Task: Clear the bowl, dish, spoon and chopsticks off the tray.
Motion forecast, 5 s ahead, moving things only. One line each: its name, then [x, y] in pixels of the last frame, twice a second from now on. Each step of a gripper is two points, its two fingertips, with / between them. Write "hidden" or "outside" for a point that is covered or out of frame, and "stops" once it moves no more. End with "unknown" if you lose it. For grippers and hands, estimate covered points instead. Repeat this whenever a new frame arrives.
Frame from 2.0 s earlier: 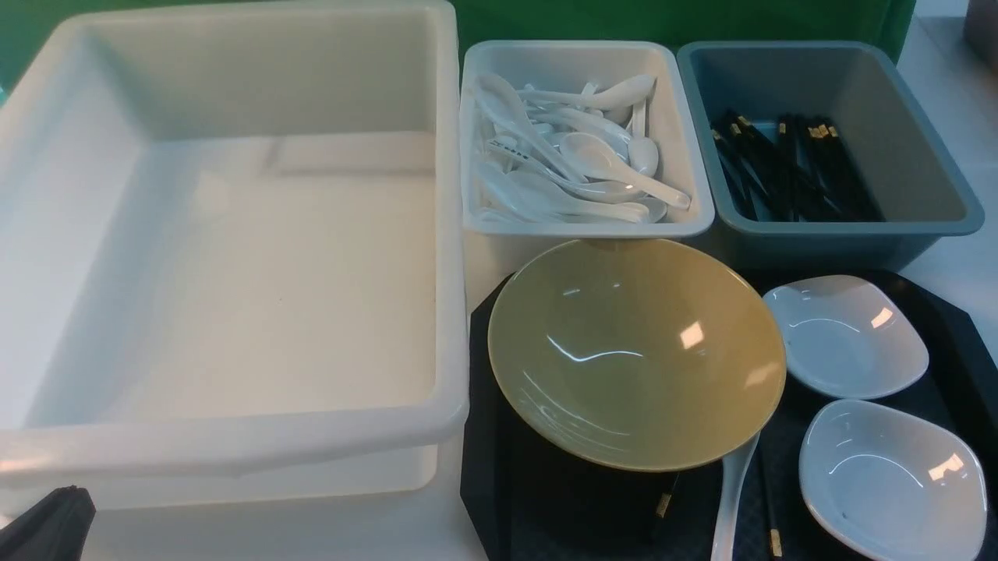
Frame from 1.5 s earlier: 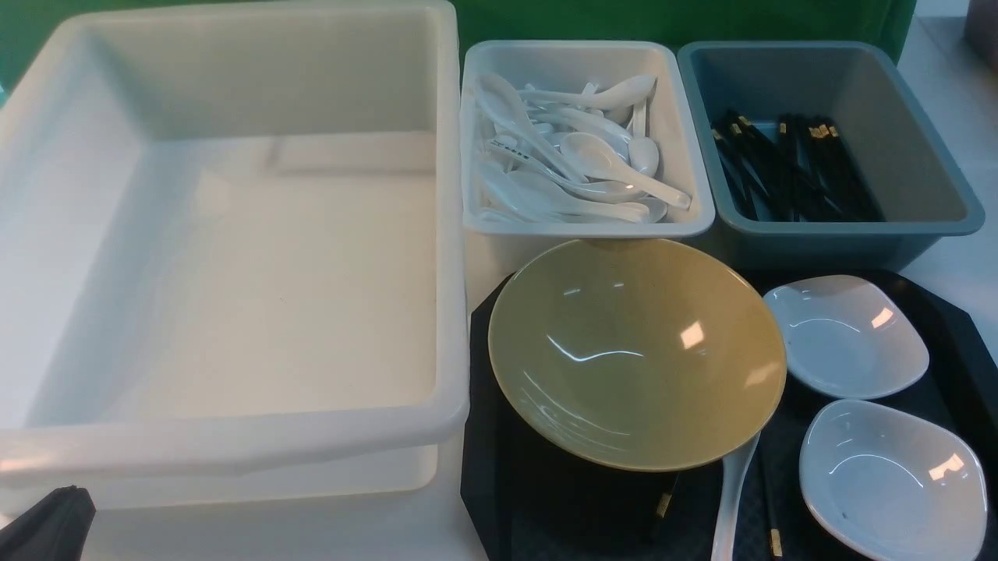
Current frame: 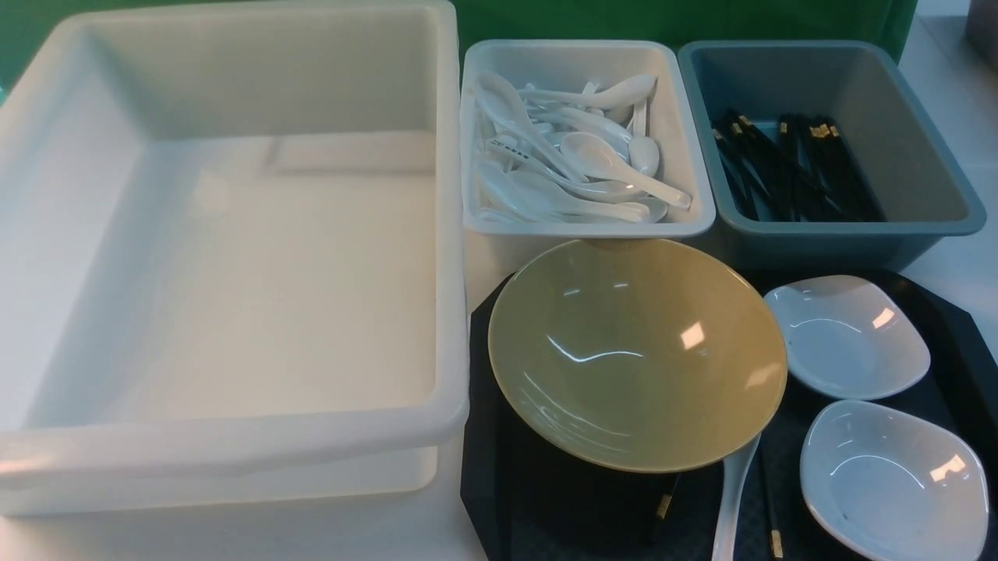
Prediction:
large tan bowl: [636, 354] [636, 354] [636, 354] [636, 354] [644, 370] [649, 380] [649, 380] [665, 392] [713, 413] [555, 353] [250, 239]
white soup spoon: [734, 474] [734, 474] [734, 474] [734, 474] [734, 474] [734, 474] [734, 474] [720, 474] hidden hidden [781, 471]
black chopstick with gold band: [696, 415] [696, 415] [696, 415] [696, 415] [699, 418] [703, 422] [706, 424] hidden hidden hidden [764, 443]
black chopstick with gold band: [763, 446] [763, 446] [763, 446] [763, 446] [763, 446] [763, 446] [763, 446] [763, 446] hidden hidden [798, 450]
robot's left gripper: outside outside [558, 229]/[558, 229] [622, 373]/[623, 373] [734, 465]/[734, 466] [634, 291]/[635, 291] [550, 272]/[584, 293] [540, 329]/[571, 349] [636, 367]/[637, 368] [618, 223]/[620, 223] [125, 55]/[127, 55]

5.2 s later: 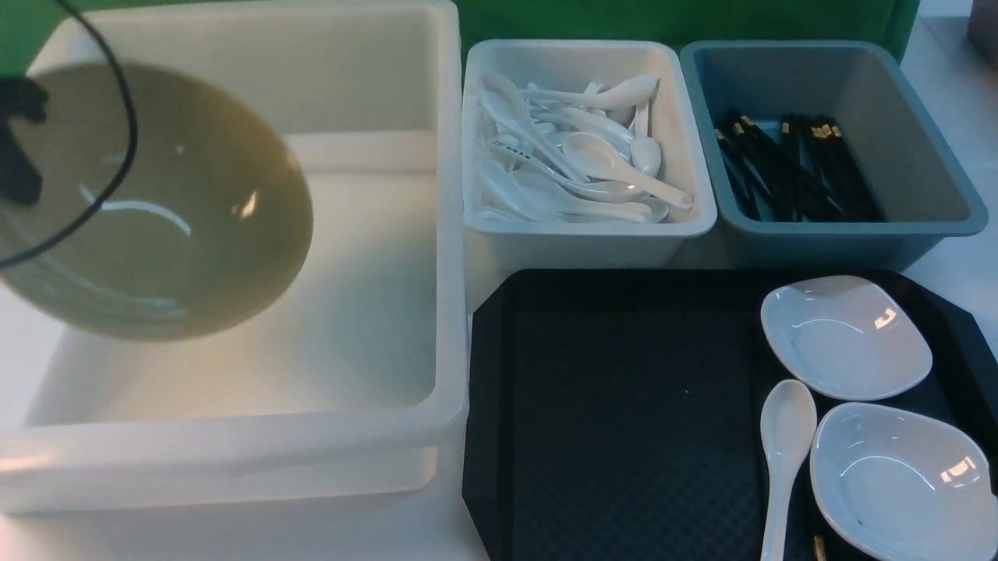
large tan bowl: [148, 201] [143, 252] [143, 283] stops
white soup spoon: [781, 471] [781, 471] [781, 471] [781, 471] [780, 470] [778, 467] [767, 434] [709, 209] [593, 87] [549, 125] [549, 125]
black chopstick with gold band: [764, 443] [764, 443] [764, 443] [764, 443] [761, 443] [749, 442] [725, 441] stops
robot's left gripper: [30, 186]/[31, 185] [46, 267]/[64, 263] outside/[10, 146] outside [257, 345]/[257, 345] [285, 447]/[285, 447] [267, 425]/[267, 425] [260, 402]/[260, 402] [266, 413]/[266, 413] [265, 395]/[265, 395] [263, 395]/[263, 395]
robot's right gripper: outside outside outside [941, 485]/[975, 477] [808, 396]/[852, 383] [782, 413]/[812, 406] [771, 404]/[777, 402] [722, 102]/[728, 100] [622, 8]/outside [889, 267]/[944, 255] [949, 531]/outside

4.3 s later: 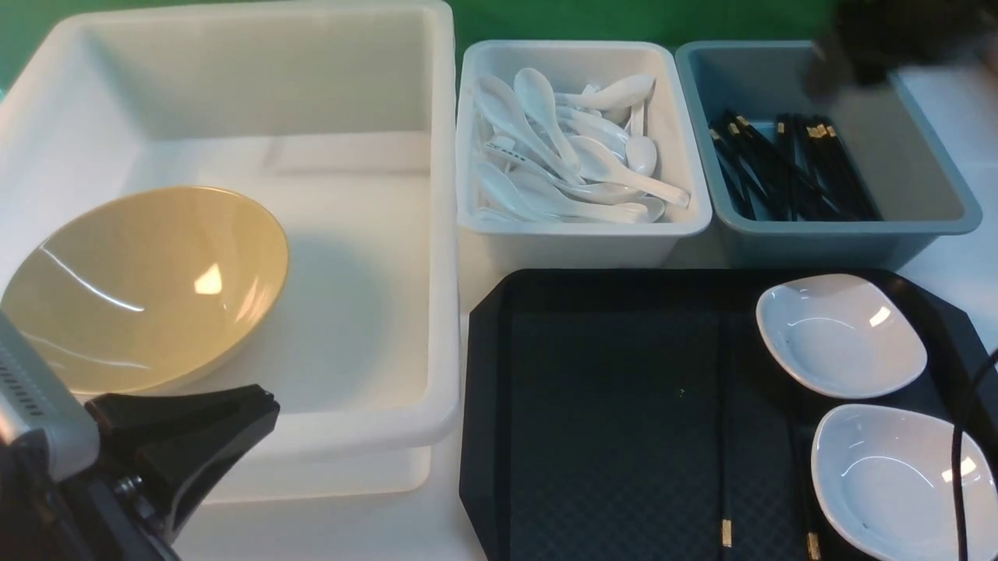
small white dish: [908, 488] [913, 483] [917, 478] [919, 477] [920, 478] [902, 459] [793, 344] [557, 179] [345, 290] [327, 362] [321, 379]
small white dish: [845, 337] [845, 337] [845, 337] [845, 337] [845, 337] [841, 329] [837, 320] stops
black chopstick with gold band: [798, 450] [798, 450] [798, 450] [798, 450] [798, 450] [798, 450] [820, 450] [862, 450] stops
robot's left gripper: [266, 403]/[266, 403] [264, 395]/[264, 395] [263, 395]/[263, 395] [265, 400]/[265, 400] [265, 400]/[265, 400] [260, 394]/[260, 394] [212, 401]/[212, 401] [133, 372]/[134, 372] [130, 371]/[130, 371] [130, 373]/[131, 373] [132, 379]/[132, 380]
robot's right gripper: [837, 133]/[888, 121] [947, 489]/outside [927, 504]/[988, 505] [933, 453]/[995, 453] [983, 522]/outside [935, 479]/[979, 489] [980, 345]/[990, 345] [552, 110]/[561, 108] [392, 247]/[401, 241] [383, 267]/[429, 230] [697, 184]/[750, 148]

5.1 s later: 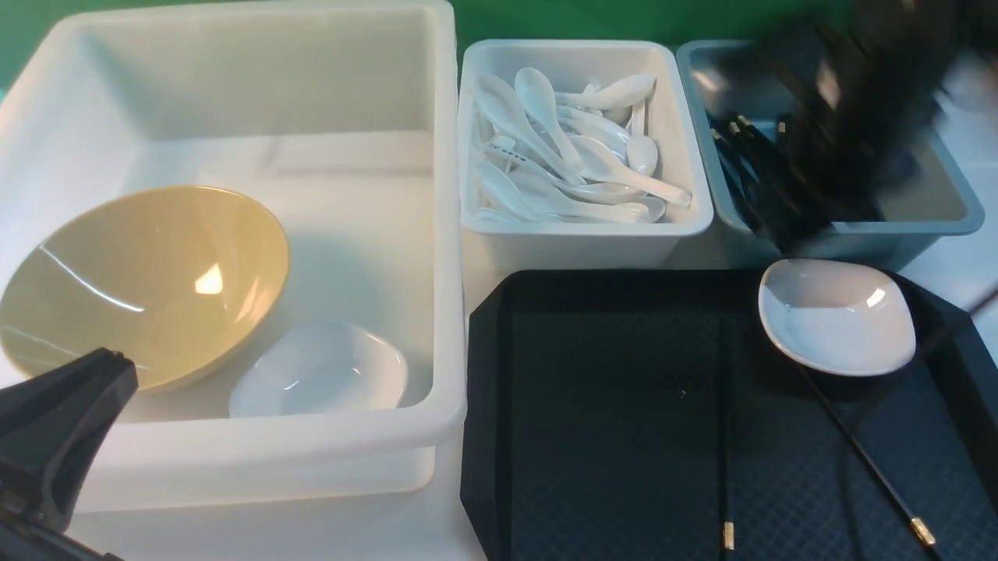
small white dish: [837, 318] [823, 332] [816, 338] [809, 338] [839, 296] [527, 198] [353, 264] [337, 365] [313, 372] stops
black chopstick with gold band: [862, 450] [850, 454] [845, 455] [843, 455] [855, 448] [858, 446] [858, 446] [858, 446] [858, 446] [858, 446] [834, 453]
robot's right gripper: [777, 241]/[832, 212] [807, 346]/[821, 342] [838, 312]/[877, 305] [840, 351]/[882, 349] [897, 283]/[906, 282] [681, 73]/[688, 71] [364, 234]/[367, 226] [362, 303]/[378, 251] [783, 122]/[842, 88] [846, 449]/[893, 428] [837, 458]/[844, 455]

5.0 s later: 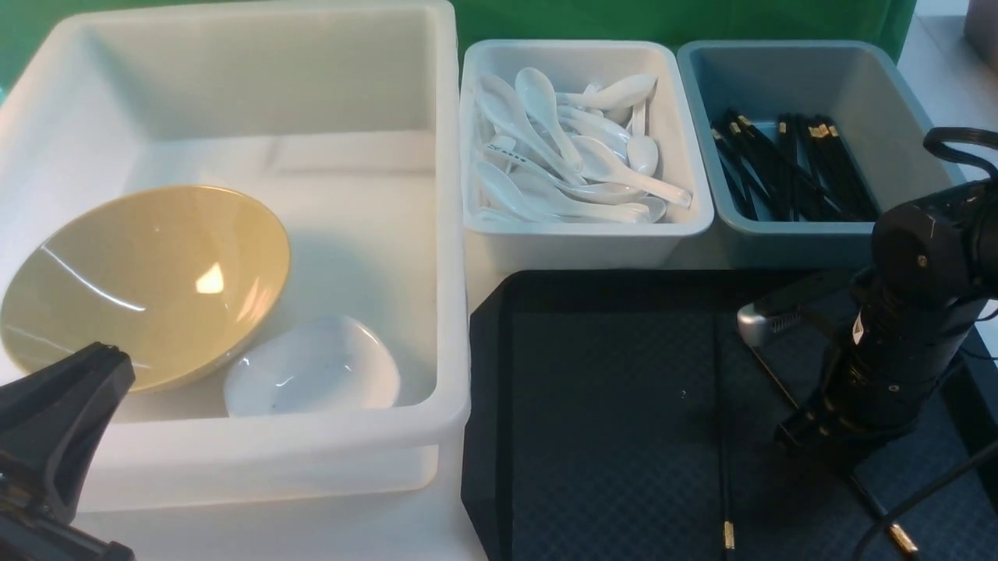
black chopstick with gold band: [722, 441] [722, 441] [688, 439] [689, 440] [721, 443] [722, 445] [726, 435] [736, 408] [745, 341] [753, 266] [762, 190]
black chopstick with gold band: [834, 453] [769, 421] [723, 419] [709, 421] [730, 429] [730, 436] [733, 430] [742, 407] [756, 340] [771, 263] [786, 185]
robot's right gripper: [837, 458]/[844, 455] [764, 431]/[779, 429] [690, 426]/[734, 418] [682, 432]/[699, 422] [732, 393]/[740, 387] [720, 454]/[734, 445] [721, 454]/[728, 448] [733, 401]/[740, 394] [768, 122]/[778, 115] [805, 13]/[841, 9] outside

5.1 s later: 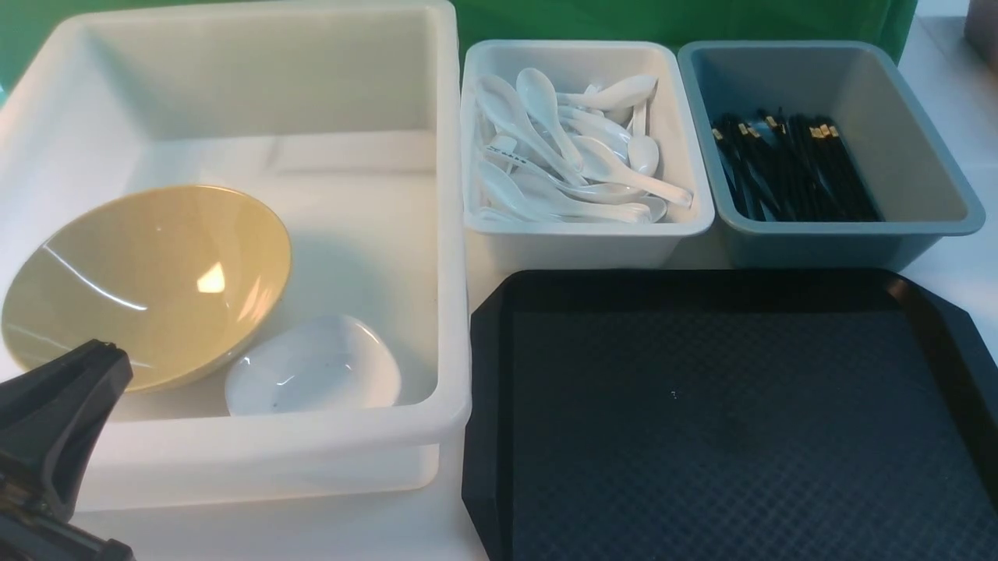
robot's left gripper: [117, 359]/[117, 359] [117, 359]/[117, 359] [117, 359]/[118, 359] [122, 365]/[123, 365] [123, 365]/[123, 365] [124, 367]/[124, 367] [4, 430]/[4, 430] [69, 508]/[70, 508] stops

